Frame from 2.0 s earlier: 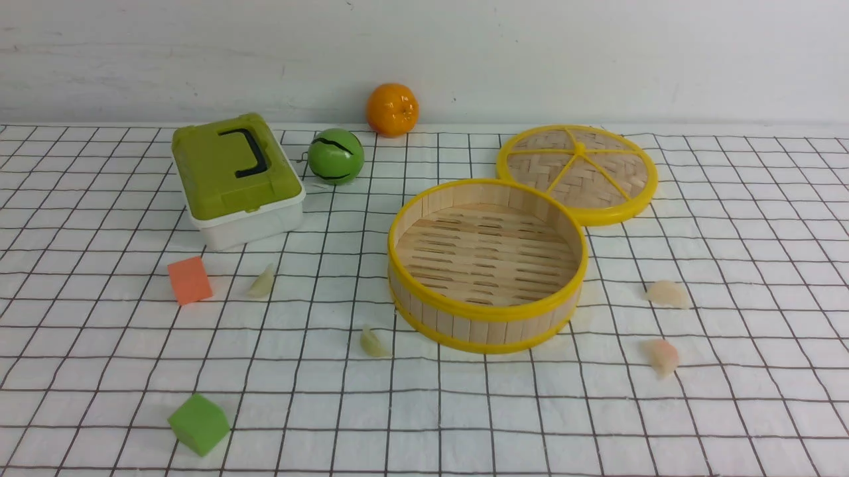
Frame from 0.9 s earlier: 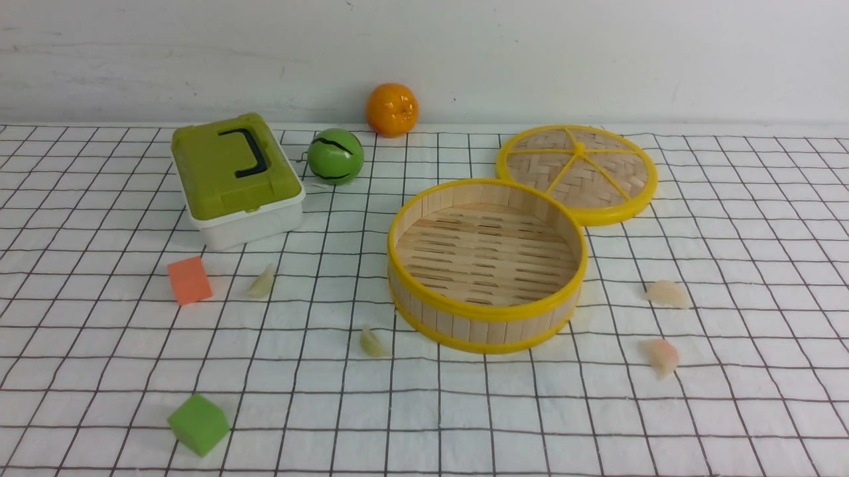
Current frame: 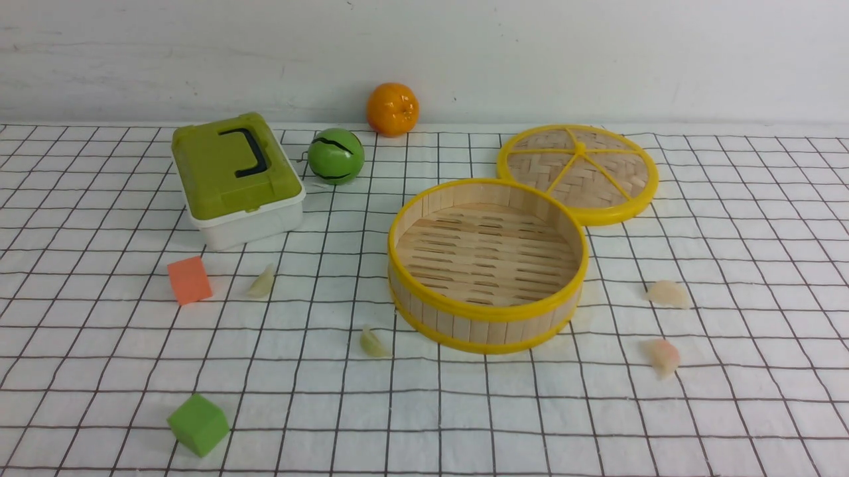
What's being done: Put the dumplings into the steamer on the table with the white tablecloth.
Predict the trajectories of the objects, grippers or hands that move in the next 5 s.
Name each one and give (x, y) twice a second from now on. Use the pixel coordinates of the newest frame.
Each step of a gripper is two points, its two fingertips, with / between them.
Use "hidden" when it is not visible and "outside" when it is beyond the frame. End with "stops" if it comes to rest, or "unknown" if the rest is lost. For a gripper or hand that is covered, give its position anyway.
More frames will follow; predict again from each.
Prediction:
pale green dumpling: (261, 284) (261, 284) (261, 284) (261, 284) (261, 284) (262, 284) (297, 273) (436, 219) (438, 237) stops
robot's left gripper: outside outside (102, 315)/(102, 315) (256, 257)/(257, 257) (247, 255)/(290, 262) (255, 283)/(283, 289) (278, 271)/(295, 271) (437, 216)/(454, 215) (431, 242)/(454, 239) (403, 156)/(450, 155) (309, 259)/(355, 264)
robot's right gripper: outside outside outside outside outside outside outside stops

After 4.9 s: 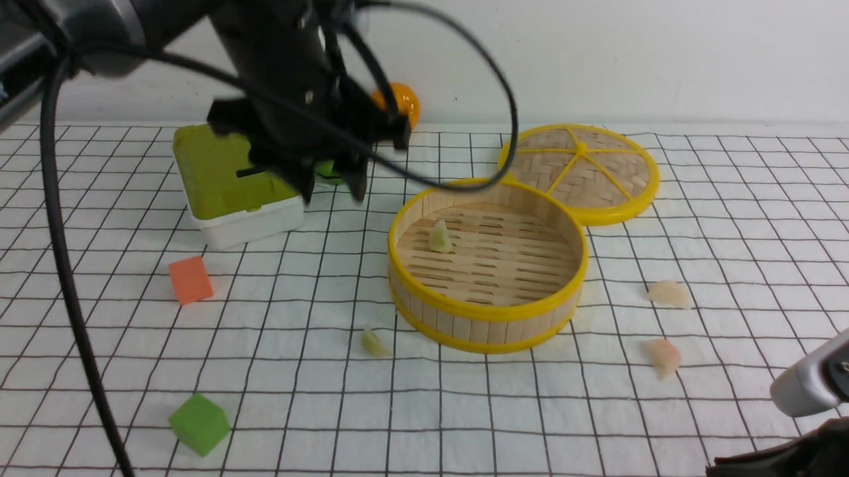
pale green dumpling: (373, 343) (373, 343) (359, 347) (424, 262) (465, 214) (469, 224) (474, 233) stops
pink dumpling: (662, 356) (662, 356) (662, 356) (662, 356) (662, 356) (662, 356) (662, 356) (662, 356) (666, 361) (665, 307) (515, 231)
robot's left gripper: (315, 180)/(362, 185) (346, 328)/(385, 319) (358, 351)/(372, 349) (398, 231)/(413, 231) (471, 217)/(485, 217) (461, 232)/(489, 233) (411, 27)/(455, 31) (210, 86)/(210, 86) outside (21, 459)/(21, 459) (25, 438)/(25, 438)
robot's right gripper: outside outside outside outside (708, 476)/(718, 469) (709, 472)/(719, 464) (702, 459)/(725, 447) (641, 333)/(673, 318) (640, 350)/(665, 340) (649, 302)/(664, 298) (505, 214)/(518, 209)

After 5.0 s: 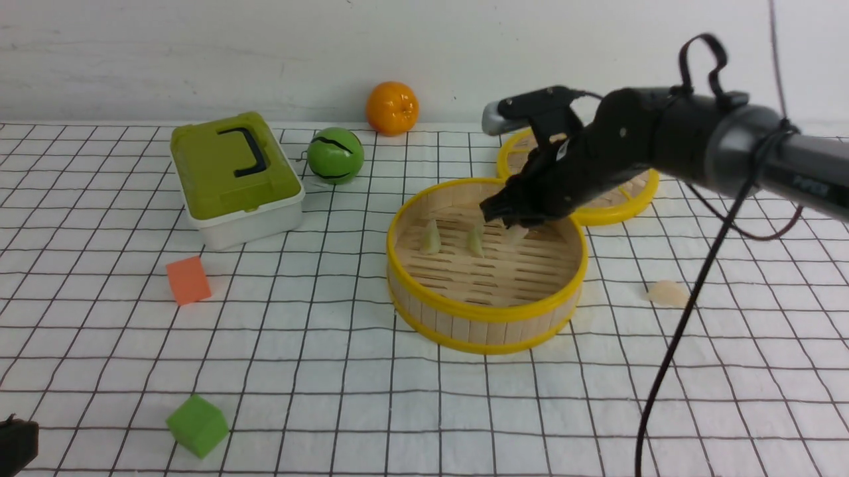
pink dumpling: (515, 231) (503, 244) stops
cream dumpling: (667, 294) (667, 294) (667, 294) (668, 295) (665, 288) (649, 221) (575, 232) (533, 240) stops
robot's left gripper: (25, 438)/(25, 438) (29, 440)/(29, 440) (43, 439)/(43, 439) stops
robot's right gripper: (505, 214)/(518, 209) (494, 238)/(523, 228) (649, 233)/(691, 213) (651, 281)/(676, 264) (660, 300)/(671, 293) (646, 215)/(660, 212) (519, 218)/(531, 217) (534, 235)/(547, 234) (569, 150)/(591, 148) outside outside

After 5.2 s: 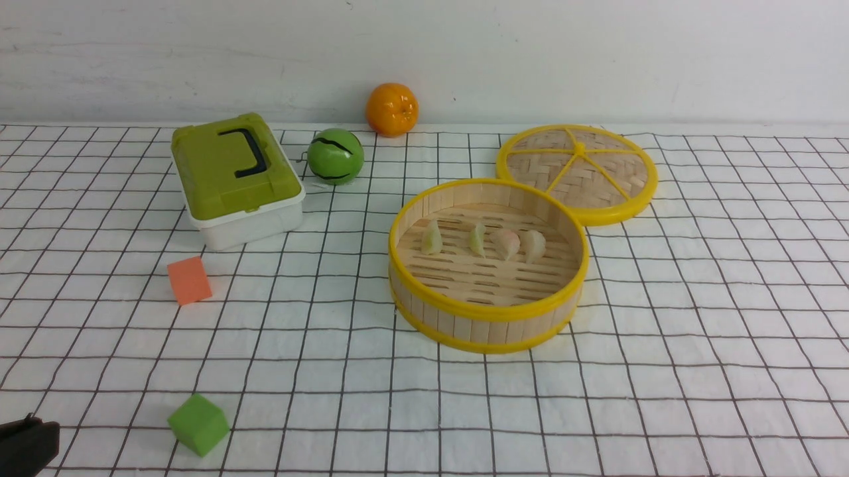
robot's left gripper: (40, 435)/(50, 438) (40, 435)/(51, 438) (39, 434)/(52, 438) (37, 434)/(53, 439) (36, 434)/(54, 440) (17, 464)/(32, 468) outside outside stops

